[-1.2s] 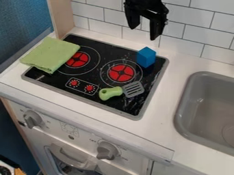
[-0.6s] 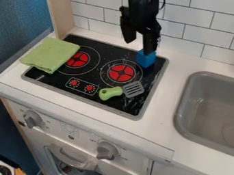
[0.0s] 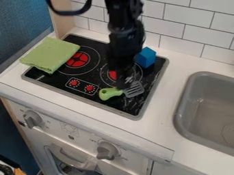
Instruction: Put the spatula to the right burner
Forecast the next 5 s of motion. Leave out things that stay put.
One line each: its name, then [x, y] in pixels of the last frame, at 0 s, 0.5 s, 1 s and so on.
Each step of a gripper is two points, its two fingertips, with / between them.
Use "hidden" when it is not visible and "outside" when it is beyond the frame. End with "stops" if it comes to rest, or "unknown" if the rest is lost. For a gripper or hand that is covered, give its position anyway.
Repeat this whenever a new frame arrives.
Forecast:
green-handled spatula: [122, 91] [122, 91] [123, 91] [133, 82] [149, 66] [157, 64] [167, 65] [168, 64] [158, 60] [139, 53] [120, 45]
blue cube: [146, 57] [146, 57] [146, 57] [146, 57] [146, 57] [146, 57] [146, 57] [145, 57] [137, 54] [120, 46] [104, 39]
black robot gripper: [113, 75]/[122, 88] [107, 88]/[109, 103] [110, 90]/[112, 101] [121, 86]/[128, 94] [139, 77]/[153, 81] [152, 77]/[169, 75] [169, 77]/[184, 71] [172, 75]/[185, 68] [163, 70]/[174, 63] [144, 62]/[154, 55] [126, 54]/[134, 47]

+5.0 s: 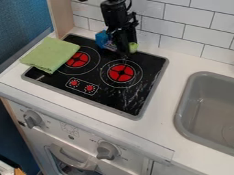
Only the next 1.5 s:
green-handled spatula: [120, 45] [112, 45] [127, 60] [124, 66]
blue cube: [104, 39] [98, 34] stops
black robot gripper: [126, 54]/[134, 47] [117, 54]/[125, 46] [131, 69]/[141, 62] [127, 77]/[139, 71]

